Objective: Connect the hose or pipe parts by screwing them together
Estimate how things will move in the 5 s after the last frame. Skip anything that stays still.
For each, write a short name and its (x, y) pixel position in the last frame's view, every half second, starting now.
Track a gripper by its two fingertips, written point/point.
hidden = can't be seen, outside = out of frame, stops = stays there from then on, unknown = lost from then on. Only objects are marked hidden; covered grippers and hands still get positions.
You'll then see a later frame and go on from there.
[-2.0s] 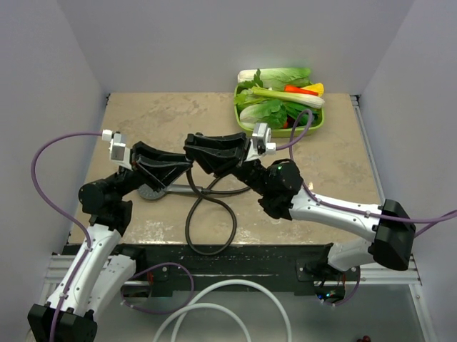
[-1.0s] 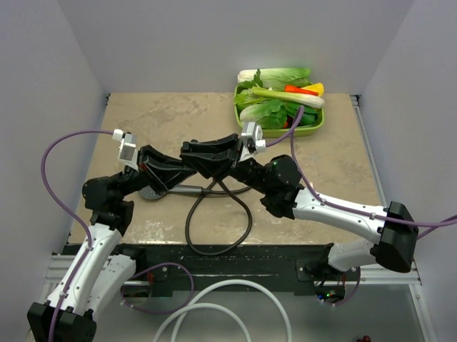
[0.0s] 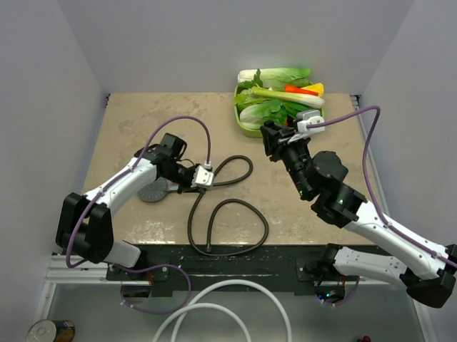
dark flexible shower hose: (226, 209) (226, 209) (226, 209) (225, 209) (215, 189) (211, 179) stops
black T-shaped valve connector: (268, 133) (266, 141) (269, 141) (273, 140) (273, 140) (273, 142) (275, 144) (278, 144) stops
robot's left gripper: (207, 191)/(206, 193) (208, 221)/(201, 226) (216, 228)/(201, 237) (220, 226)/(219, 226) (214, 182)/(214, 183) (220, 191)/(210, 209) (231, 204)/(222, 217) (231, 204)/(225, 214) (232, 207)/(226, 215) (231, 208)/(224, 218) (230, 212)/(226, 217)
robot's right gripper: (263, 125)/(270, 124) (261, 136)/(267, 134) (264, 135)/(270, 134) (269, 134)/(275, 133) (269, 133)/(275, 132) (269, 135)/(275, 134) (271, 138)/(277, 137) (274, 138)/(280, 137) stops

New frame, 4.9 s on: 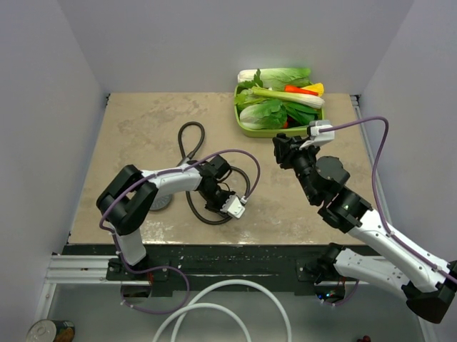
black T-shaped valve connector: (280, 143) (279, 141) (265, 135) (240, 139) (214, 143) (196, 153) (193, 155) (195, 153) stops
robot's left gripper: (229, 211)/(225, 217) (231, 205)/(228, 210) (224, 142)/(225, 151) (213, 157)/(213, 165) (202, 165)/(203, 173) (201, 165)/(201, 174) (201, 163)/(201, 172) stops
robot's right gripper: (276, 137)/(282, 136) (276, 136)/(283, 135) (262, 129)/(268, 126) (235, 139)/(238, 132) (210, 145)/(209, 136) (192, 156)/(188, 150) (191, 157)/(187, 152) (197, 162)/(195, 154) (193, 157)/(191, 150) (195, 159)/(193, 151) (192, 163)/(192, 154)

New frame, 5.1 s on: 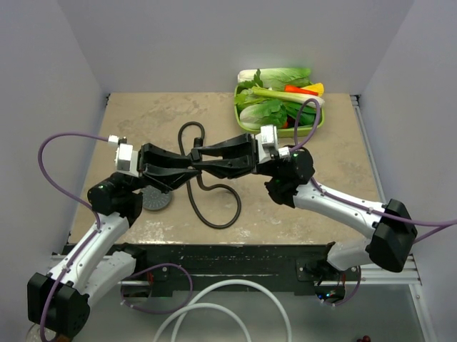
dark flexible shower hose: (205, 179) (205, 179) (205, 178) (205, 178) (201, 178) (194, 179) stops
black T-shaped valve connector: (197, 151) (198, 150) (199, 146) (201, 148) (199, 147) (195, 146) (192, 145) (191, 145) stops
robot's left gripper: (200, 161)/(200, 169) (200, 158)/(201, 166) (200, 153)/(201, 160) (201, 152)/(202, 160) (197, 153)/(199, 159) (179, 145)/(181, 151) (177, 145)/(179, 151) (173, 143)/(175, 149) stops
robot's right gripper: (191, 162)/(191, 153) (190, 158)/(192, 150) (189, 151)/(193, 144) (188, 149)/(194, 144) (190, 150)/(197, 146) (182, 176)/(195, 164) (193, 177)/(204, 150) (216, 167)/(222, 135) (202, 146)/(201, 119) (205, 153)/(203, 132) (199, 158)/(194, 135)

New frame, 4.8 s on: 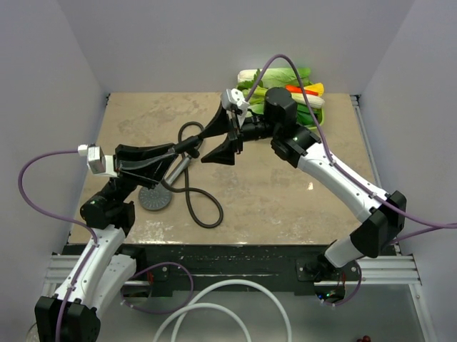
black T-shaped valve connector: (188, 146) (188, 146) (187, 145) (186, 144) (187, 143) (187, 143) (187, 142) (186, 140) (185, 137) (185, 137) (189, 139)
robot's right gripper: (201, 160)/(198, 138) (197, 159)/(191, 139) (200, 152)/(198, 134) (194, 138)/(194, 137) (192, 140)/(192, 140) (191, 148)/(191, 148) (190, 158)/(190, 158) (190, 158)/(190, 158) (180, 140)/(180, 140) (166, 130)/(166, 130) (152, 82)/(153, 81)

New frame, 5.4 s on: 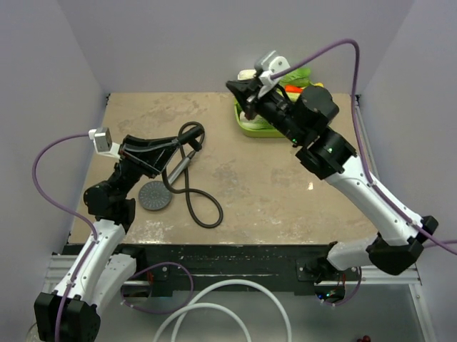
robot's right gripper: (226, 83)/(226, 83) (208, 118)/(208, 118) (196, 129)/(196, 129) (191, 141)/(191, 141) (188, 148)/(188, 148) (183, 146)/(183, 146) (176, 140)/(176, 140) (169, 130)/(169, 130) (165, 106)/(165, 106) (197, 108)/(197, 108) (184, 125)/(184, 125)

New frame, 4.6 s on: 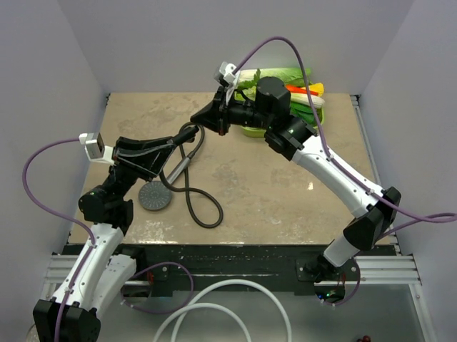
black T-shaped valve connector: (186, 135) (186, 135) (186, 136) (184, 135) (182, 133) (180, 131) (177, 128) (179, 129) (191, 135) (198, 142) (199, 143)
robot's left gripper: (173, 138)/(174, 143) (173, 138)/(174, 143) (172, 138)/(173, 142) (171, 136)/(172, 141) (170, 135)/(171, 140) (170, 135)/(171, 139) (170, 134)/(171, 138) (171, 136)/(172, 141) (184, 143)/(183, 146) (189, 149)/(189, 152) (190, 150)/(190, 153)
robot's right gripper: (191, 118)/(191, 118) (185, 129)/(185, 129) (188, 142)/(188, 142) (186, 148)/(186, 148) (179, 149)/(179, 149) (172, 138)/(172, 138) (164, 130)/(164, 130) (167, 102)/(167, 102) (189, 100)/(189, 100) (182, 119)/(182, 119) (184, 126)/(184, 126)

